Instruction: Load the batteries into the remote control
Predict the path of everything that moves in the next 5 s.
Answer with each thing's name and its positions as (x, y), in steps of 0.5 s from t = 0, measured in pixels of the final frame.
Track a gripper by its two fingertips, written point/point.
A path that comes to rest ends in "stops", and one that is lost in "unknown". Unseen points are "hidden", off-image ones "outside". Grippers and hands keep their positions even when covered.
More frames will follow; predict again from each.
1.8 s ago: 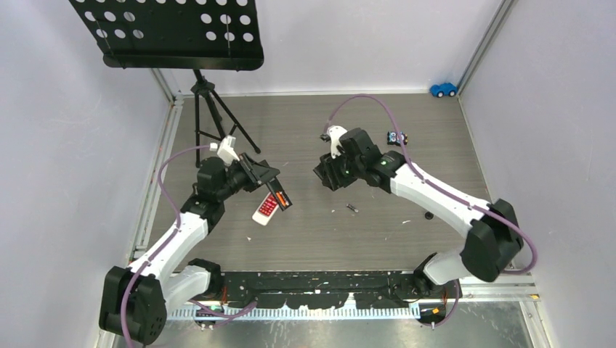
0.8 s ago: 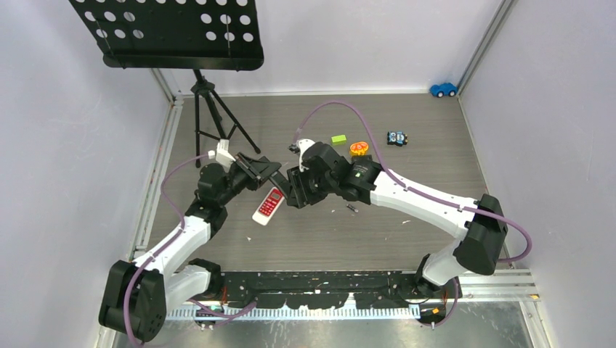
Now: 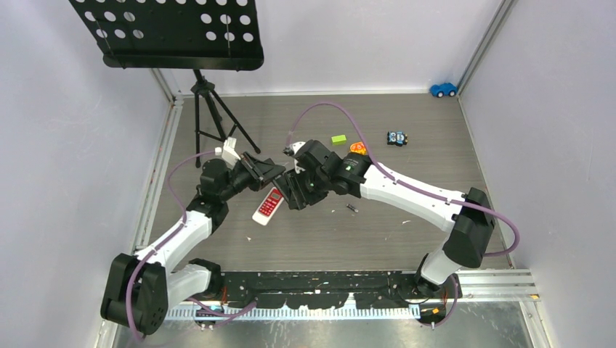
black remote control: (281, 183) (284, 185) (284, 185) (285, 182) (286, 174) (284, 168) (282, 162) (279, 162) (280, 173) stops
robot's left gripper: (283, 170)/(284, 168) (285, 171)/(286, 169) (285, 171)/(286, 169) (285, 167)/(286, 165) (285, 159)/(285, 157) (286, 152)/(285, 149) (282, 146)/(281, 143) (272, 142)/(271, 140) (279, 156)/(279, 154) (290, 159)/(291, 158) (293, 161)/(292, 161)
robot's right gripper: (292, 207)/(302, 201) (290, 210)/(304, 202) (284, 211)/(305, 199) (301, 184)/(320, 188) (296, 169)/(306, 180) (291, 173)/(296, 181) (287, 170)/(288, 173) (279, 166)/(280, 168) (286, 180)/(293, 185) (290, 196)/(296, 194) (286, 196)/(288, 195)

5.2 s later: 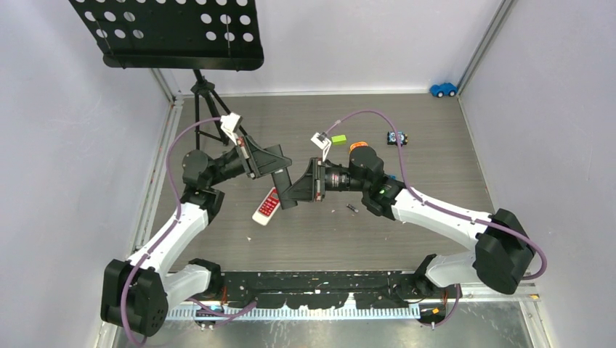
black remote control: (282, 177) (292, 171) (360, 187) (378, 207) (379, 212) stops
white remote control with red keypad: (269, 206) (269, 206) (269, 206) (269, 206) (270, 206) (276, 206) (280, 205) (284, 203) (300, 194) (317, 180) (332, 165)
robot's left gripper: (292, 161)/(292, 161) (284, 164)/(291, 163) (243, 192)/(268, 186) (243, 201)/(269, 197) (247, 207)/(271, 204) (257, 205)/(281, 205) (267, 206)/(288, 208) (276, 204)/(290, 208) (291, 198)/(304, 202) (317, 175)/(326, 175) (329, 173)/(332, 172)
robot's right gripper: (282, 194)/(284, 193) (292, 188)/(294, 188) (372, 200)/(375, 201) (385, 220)/(388, 220) (369, 218)/(387, 217) (351, 206)/(371, 208) (350, 205)/(369, 207) (349, 205)/(369, 207) (328, 200)/(346, 205) (319, 195)/(328, 194) (319, 191)/(323, 188)

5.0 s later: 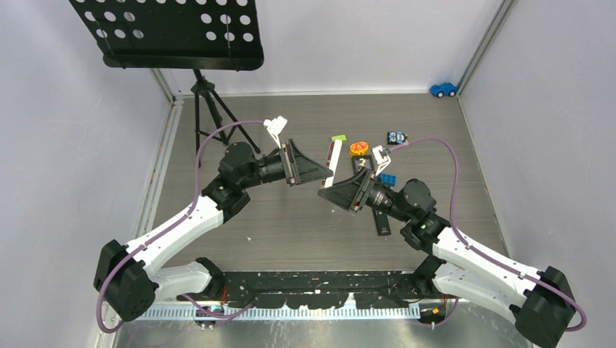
white remote control with red keypad: (332, 164) (317, 173) (303, 183) (300, 185) (298, 186) (291, 171) (294, 167) (296, 169) (293, 166) (286, 166) (281, 176)
white battery cover: hidden hidden hidden hidden hidden (305, 183) (308, 179) (311, 180) (317, 175) (320, 172) (320, 196)
robot's left gripper: (329, 173)/(332, 172) (327, 171)/(331, 170) (300, 171)/(312, 169) (301, 185)/(307, 183) (301, 189)/(304, 188) (288, 168)/(290, 168) (292, 164)/(293, 163) (291, 166)/(291, 165) (285, 159)/(285, 157) (284, 163)/(285, 161) (275, 178)/(278, 176)
robot's right gripper: (319, 190)/(322, 187) (313, 184)/(316, 183) (299, 205)/(312, 195) (307, 210)/(319, 197) (306, 214)/(321, 197) (314, 189)/(333, 183) (304, 173)/(310, 178) (307, 177)/(307, 178) (312, 174)/(313, 177) (311, 176)/(313, 178) (309, 206)/(316, 209)

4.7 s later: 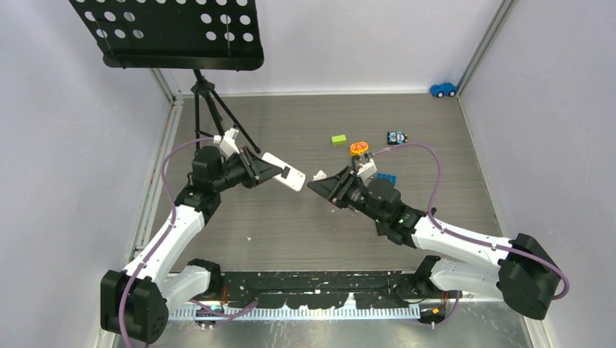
white battery cover: (320, 176) (320, 216) (321, 222) stops
robot's left gripper: (279, 171)/(281, 169) (275, 180)/(277, 179) (281, 178)/(283, 177) (286, 168)/(287, 167) (287, 164)/(287, 163) (290, 176)/(289, 173) (288, 182)/(287, 182) (286, 178)/(286, 179) (281, 175)/(282, 175) stops
robot's right gripper: (310, 184)/(314, 187) (316, 223)/(326, 227) (307, 208)/(325, 211) (296, 186)/(303, 190) (299, 173)/(301, 174) (301, 178)/(301, 178) (301, 182)/(306, 181) (333, 171)/(345, 171) (353, 187)/(366, 189) (343, 202)/(356, 205) (342, 206)/(356, 214)

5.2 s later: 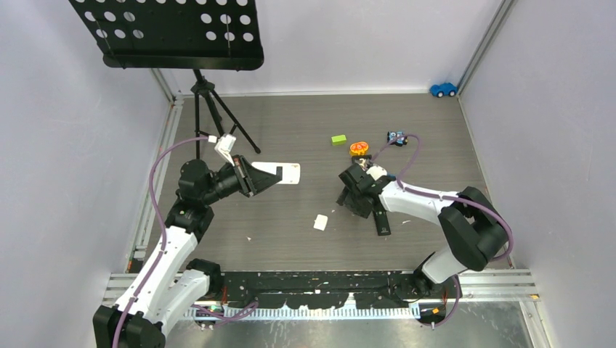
white remote control with red keypad: (274, 173) (274, 175) (274, 175) (274, 175) (276, 174) (278, 167) (277, 165) (276, 163) stops
small dark battery: hidden (352, 204) (353, 204) (355, 207) hidden (311, 163) hidden hidden hidden (294, 157) (293, 155)
robot's left gripper: (277, 176)/(279, 177) (277, 178)/(279, 178) (277, 178)/(279, 179) (277, 178)/(279, 179) (280, 177)/(281, 176) (281, 169)/(281, 168) (281, 168)/(281, 167) (281, 166)/(280, 165) stops
robot's right gripper: (343, 203)/(357, 211) (347, 193)/(360, 199) (352, 195)/(359, 198) (358, 201)/(359, 201) (341, 178)/(342, 178) (312, 155)/(312, 155) (295, 152)/(295, 152) (295, 152)/(295, 152) (294, 154)/(297, 153) (292, 154)/(299, 152) (296, 155)/(314, 152)

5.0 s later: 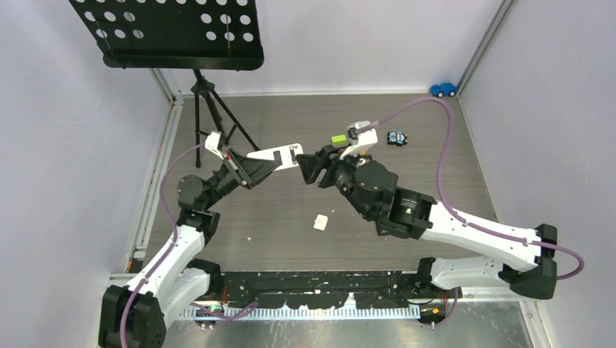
small dark battery: (293, 155) (290, 154) hidden hidden hidden hidden hidden (292, 165) stops
robot's right gripper: (298, 155)/(315, 152) (289, 163)/(305, 170) (284, 152)/(295, 164) (281, 146)/(288, 156) (281, 148)/(285, 155) (281, 151)/(283, 154) (281, 151)/(291, 159) (297, 156)/(307, 159) (297, 159)/(303, 160) (294, 158)/(302, 160) (294, 160)/(296, 160)

